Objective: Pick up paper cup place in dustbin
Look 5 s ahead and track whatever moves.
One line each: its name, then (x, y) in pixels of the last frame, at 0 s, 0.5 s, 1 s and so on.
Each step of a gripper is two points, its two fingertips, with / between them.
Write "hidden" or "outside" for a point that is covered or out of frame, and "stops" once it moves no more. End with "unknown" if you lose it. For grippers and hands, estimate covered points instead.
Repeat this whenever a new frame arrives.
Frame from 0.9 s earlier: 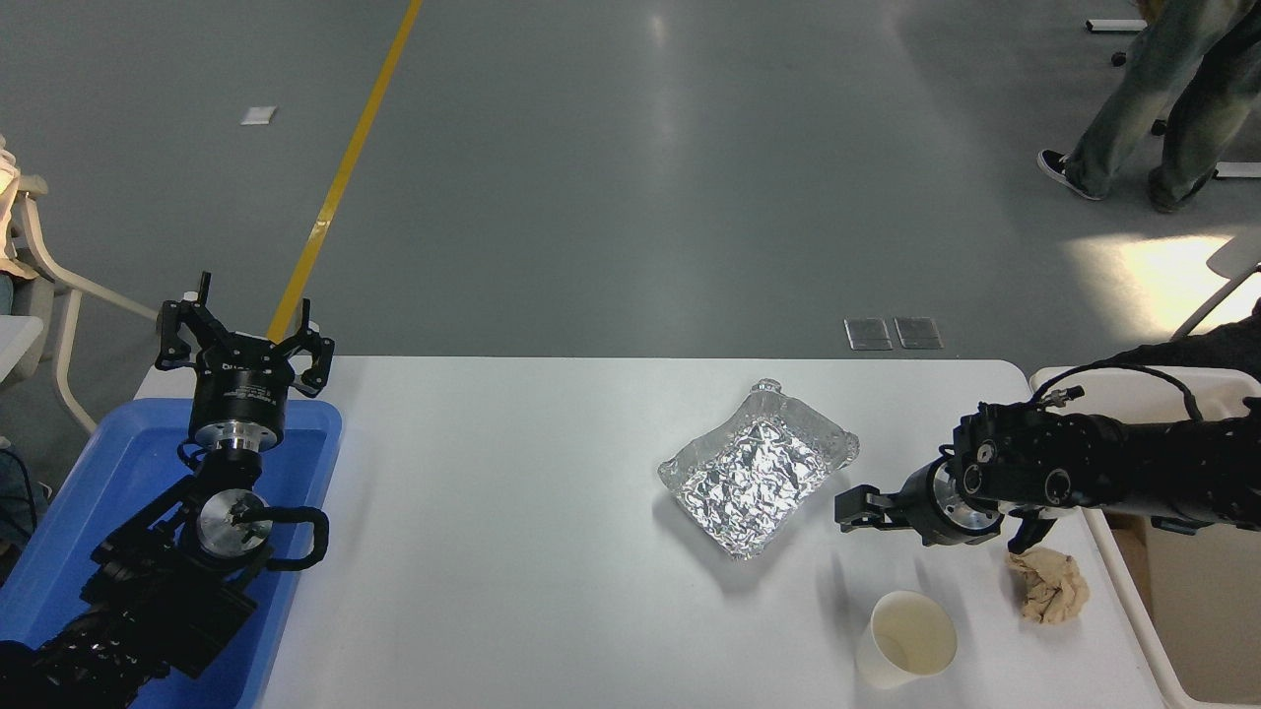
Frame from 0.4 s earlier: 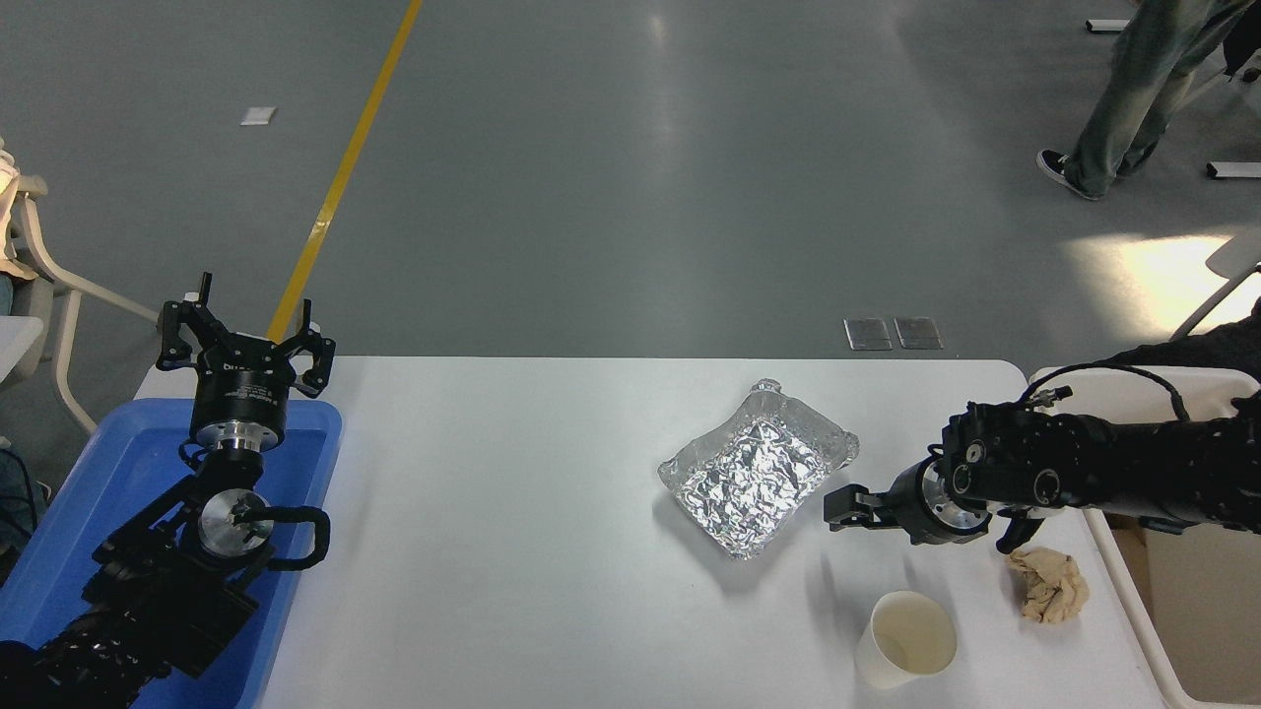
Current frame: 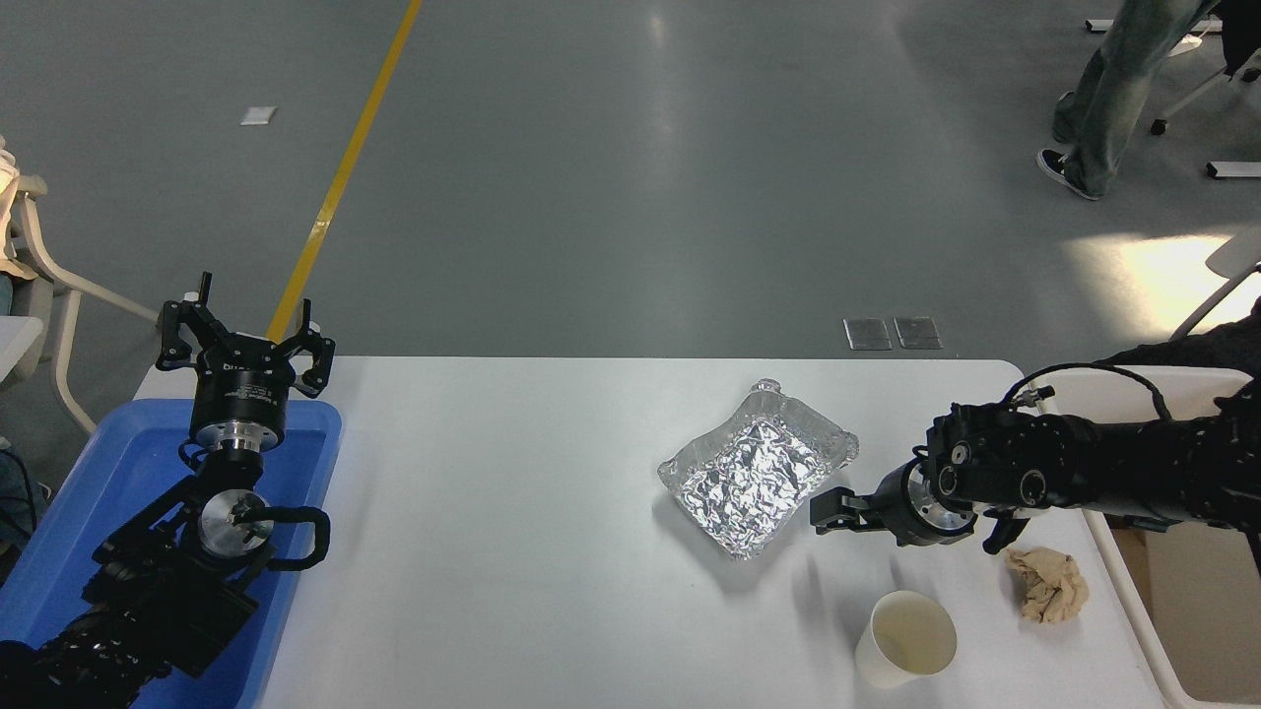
white paper cup: (906, 640) (906, 640) (906, 640) (906, 640) (906, 640) (906, 640) (906, 640) (906, 640) (912, 623) (957, 494) (995, 369)
robot's right gripper: (827, 527)/(901, 537) (889, 451)/(973, 455) (931, 392)/(1034, 383) (940, 371)/(1055, 354) (957, 491)/(1068, 485) (936, 592)/(1031, 582) (904, 606)/(981, 599) (940, 630)/(941, 630) (950, 618)/(950, 618) (1004, 480)/(1004, 480) (1052, 348)/(1052, 348)

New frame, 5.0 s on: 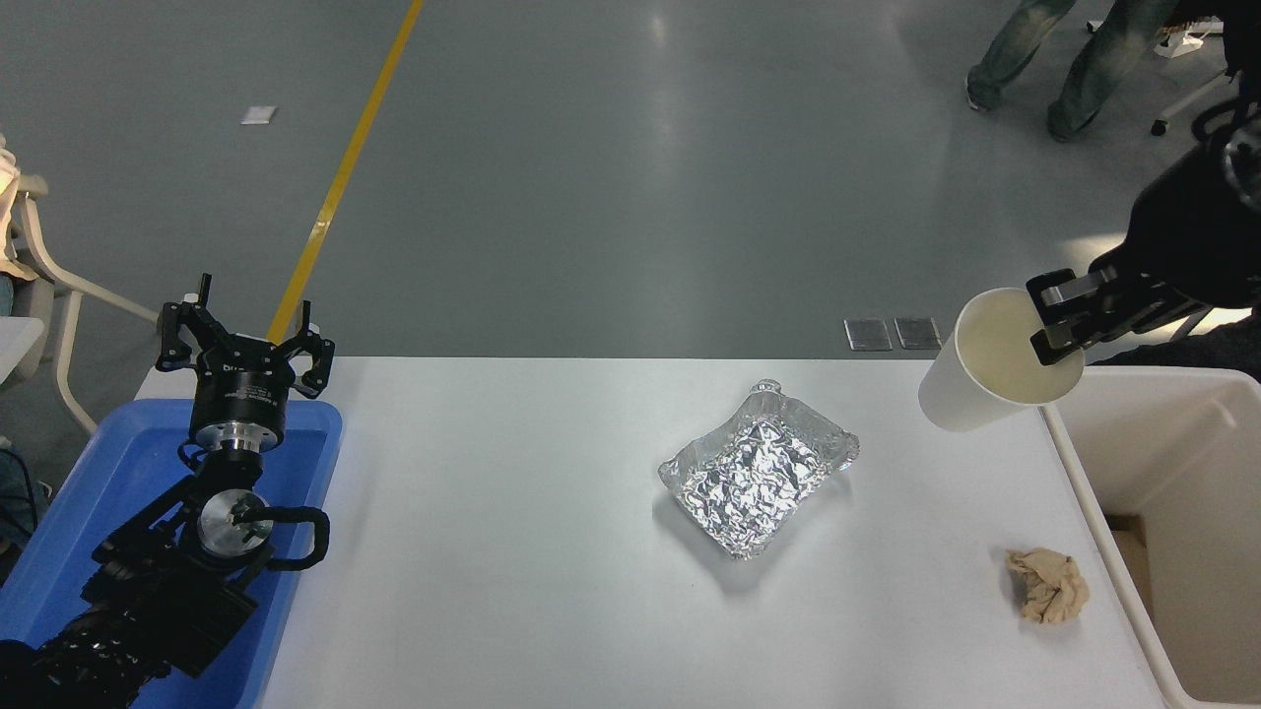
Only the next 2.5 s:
white paper cup: (997, 360) (1135, 329) (1216, 311) (1222, 494) (1199, 520) hidden
robot's right gripper: (1053, 344)/(1053, 344) (1151, 297)/(1151, 297) outside outside (1243, 535)/(1243, 535) (1178, 540)/outside

